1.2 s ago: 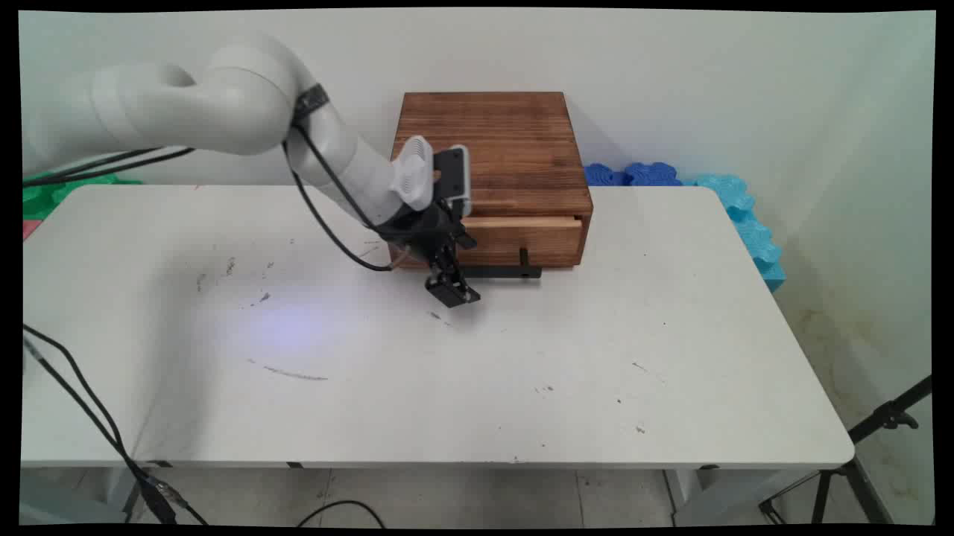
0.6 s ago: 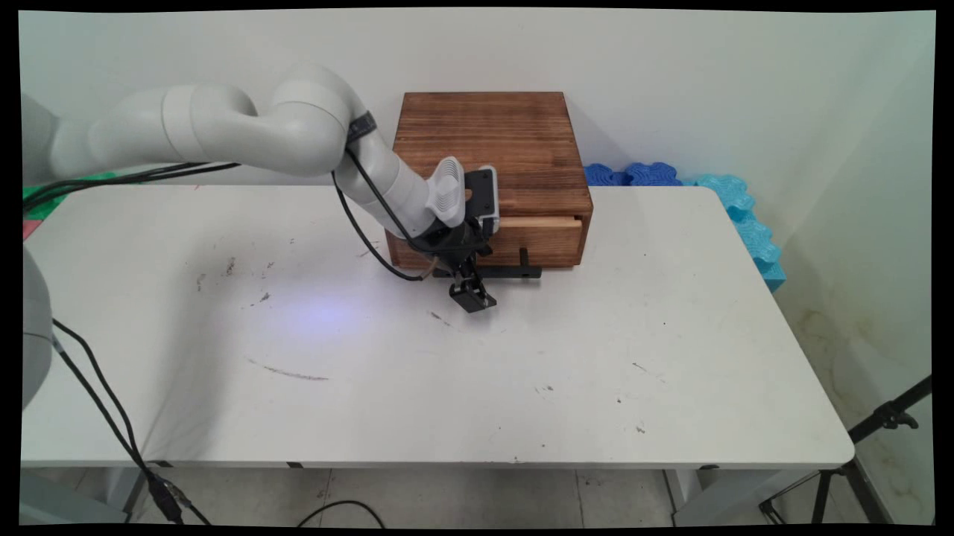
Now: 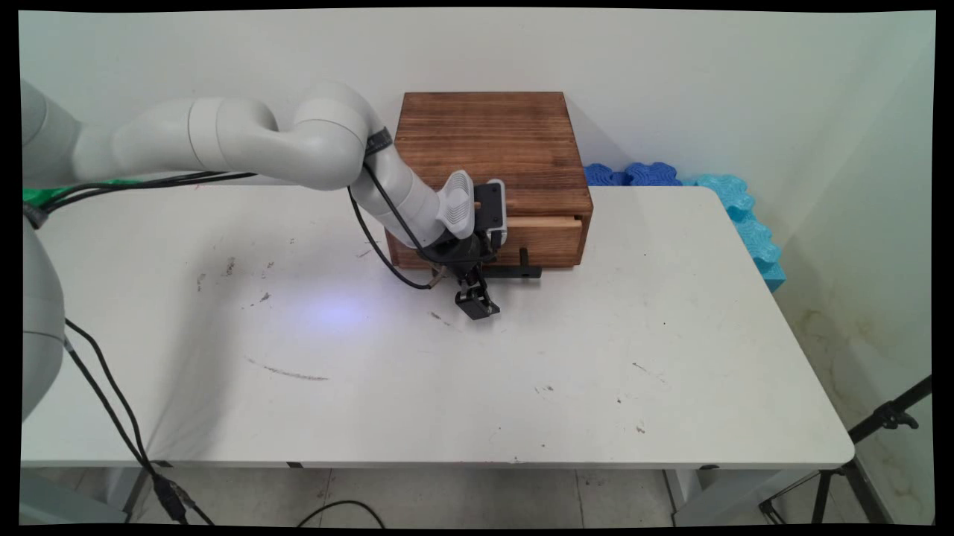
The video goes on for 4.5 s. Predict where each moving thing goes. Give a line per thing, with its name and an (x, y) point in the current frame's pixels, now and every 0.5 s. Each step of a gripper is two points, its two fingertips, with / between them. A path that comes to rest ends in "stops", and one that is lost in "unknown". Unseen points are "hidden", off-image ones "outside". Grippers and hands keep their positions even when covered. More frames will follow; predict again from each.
wooden drawer with black handle: (487, 199) (487, 199) (488, 208) (489, 217) (489, 234) (491, 252) (492, 268) (494, 284) (494, 296) (495, 305)
blue tissue pack: hidden hidden hidden hidden hidden (518, 229) (519, 243) (520, 257) (521, 267) (522, 275)
orange snack packet: hidden hidden hidden (505, 226) (506, 243) (507, 261) (508, 279) (508, 296) (509, 308) (510, 319)
small red and white packet: hidden hidden hidden hidden hidden (438, 262) (437, 280) (437, 296) (436, 308) (435, 317)
black robot gripper: (496, 311)/(490, 265) (496, 317)/(490, 269) (496, 330)/(490, 279) (495, 346)/(490, 291) (492, 372)/(488, 314) (490, 402)/(487, 338) (490, 429)/(487, 362) (489, 455)/(486, 384) (487, 474)/(485, 401) (486, 490)/(484, 414)

